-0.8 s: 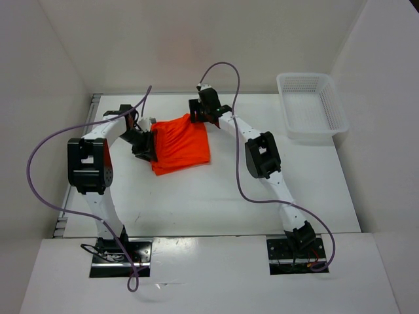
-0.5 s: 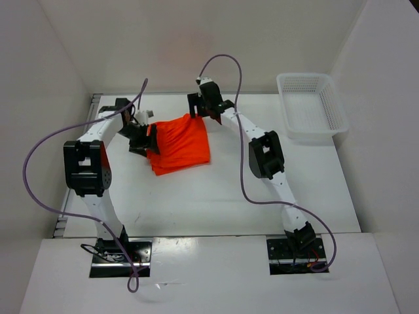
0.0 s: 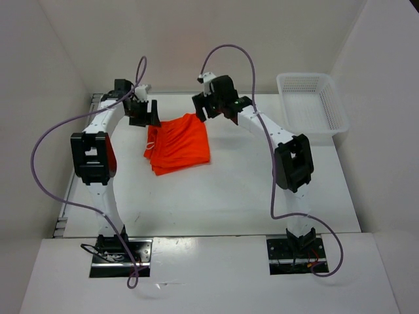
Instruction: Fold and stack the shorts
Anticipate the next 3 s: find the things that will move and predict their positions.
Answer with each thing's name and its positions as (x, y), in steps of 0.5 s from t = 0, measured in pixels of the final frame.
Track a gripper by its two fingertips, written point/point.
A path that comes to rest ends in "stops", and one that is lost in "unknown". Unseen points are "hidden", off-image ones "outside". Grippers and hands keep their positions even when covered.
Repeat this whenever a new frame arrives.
orange shorts: (179, 145) (177, 143) (170, 135) (168, 132) stops
robot's left gripper: (147, 126)/(161, 126) (156, 133)/(158, 133) (150, 124)/(154, 124) (147, 114)/(157, 115) (124, 106)/(142, 106) (90, 123)/(112, 120) (76, 142)/(99, 137)
robot's right gripper: (196, 116)/(210, 108) (199, 140)/(207, 134) (201, 139)/(210, 131) (208, 139)/(220, 129) (211, 131)/(225, 119) (240, 133)/(257, 120) (244, 144)/(261, 130)

